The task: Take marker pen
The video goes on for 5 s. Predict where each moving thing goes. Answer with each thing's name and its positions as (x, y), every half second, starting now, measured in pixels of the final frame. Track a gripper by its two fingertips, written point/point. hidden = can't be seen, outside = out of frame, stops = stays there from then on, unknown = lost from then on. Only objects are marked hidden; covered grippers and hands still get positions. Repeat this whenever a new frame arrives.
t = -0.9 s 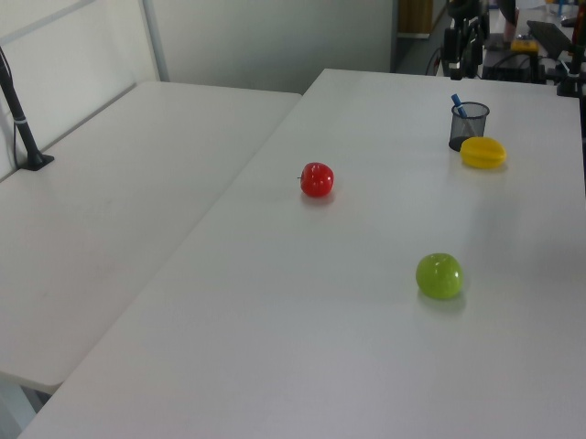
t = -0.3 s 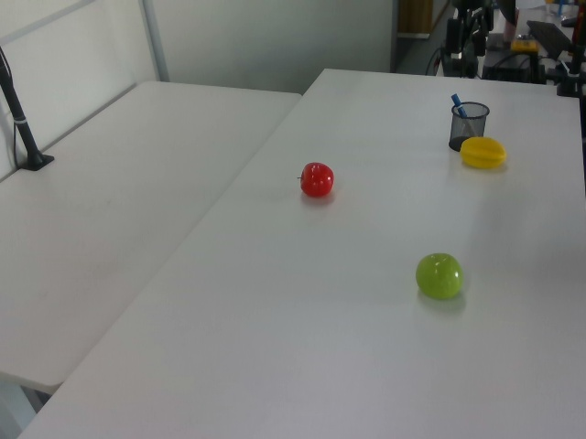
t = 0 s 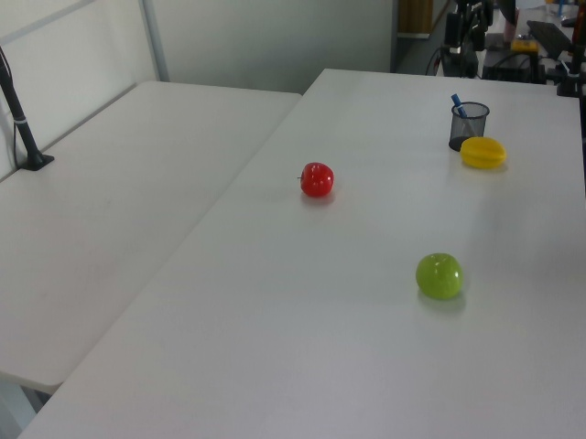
blue and white marker pen: (466, 120) (466, 120) (466, 120) (466, 120) (466, 120) (466, 120) (466, 120) (466, 120) (465, 117) (462, 101) (456, 77)
gripper: (477, 51)/(456, 64) (477, 46)/(455, 59) (479, 44)/(457, 57) (486, 36)/(464, 48) (479, 56)/(457, 68) (468, 78)/(452, 89) (459, 89)/(448, 96) (456, 94)/(446, 101) (452, 99)/(449, 102) (449, 76)/(445, 78) (446, 44)/(442, 46)

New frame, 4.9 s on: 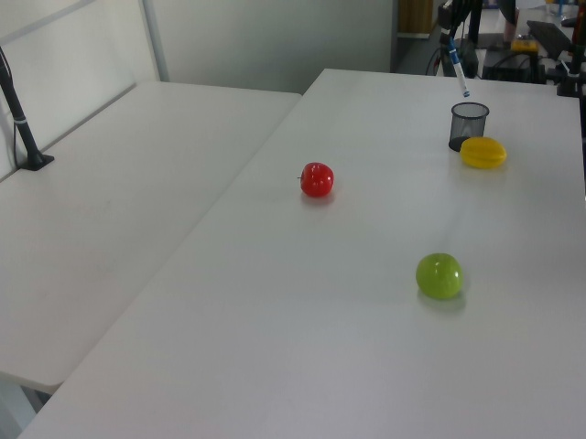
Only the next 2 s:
blue and white marker pen: (459, 70) (443, 110) (444, 167) (468, 209) (473, 222)
gripper: (447, 41)/(443, 43) (426, 83)/(423, 85) (415, 143)/(412, 146) (437, 202)/(435, 205) (442, 199)/(436, 211)

